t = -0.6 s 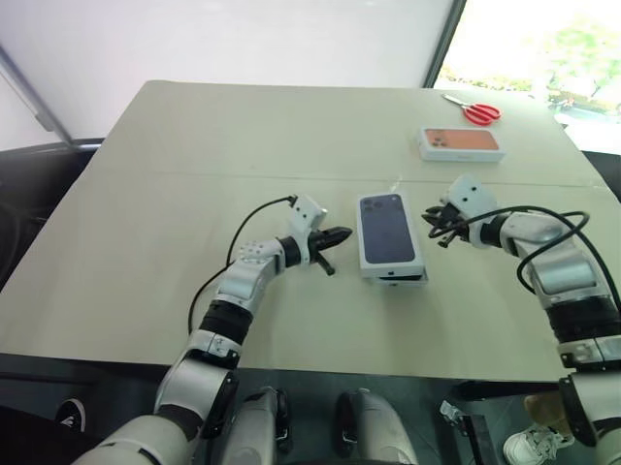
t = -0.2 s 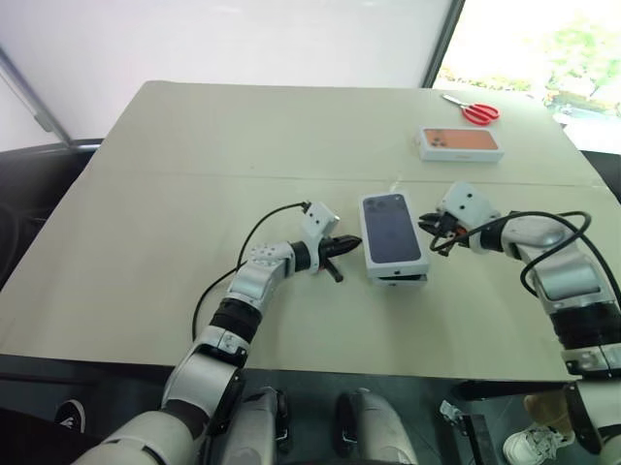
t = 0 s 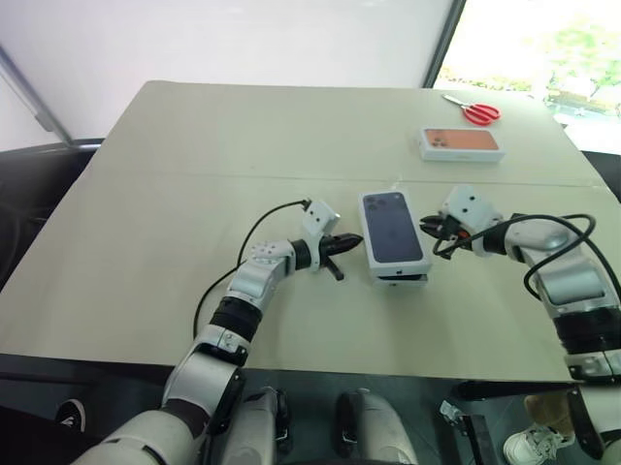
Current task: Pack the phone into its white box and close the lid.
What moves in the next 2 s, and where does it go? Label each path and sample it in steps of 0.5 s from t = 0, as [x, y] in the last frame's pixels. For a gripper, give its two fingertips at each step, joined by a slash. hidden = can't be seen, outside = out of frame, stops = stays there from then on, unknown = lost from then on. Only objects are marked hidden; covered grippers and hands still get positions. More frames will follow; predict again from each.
white box lid with blue phone picture: [394, 233] [397, 237] [399, 240] [398, 242] [401, 245]
left gripper: [363, 236]/[362, 239] [367, 235]/[366, 238] [368, 237]/[367, 240] [365, 241]/[364, 244] [378, 241]/[376, 244]
right gripper: [420, 220]/[419, 227] [423, 230]/[423, 235] [425, 240]/[426, 245] [419, 245]/[419, 249] [407, 251]/[408, 254]

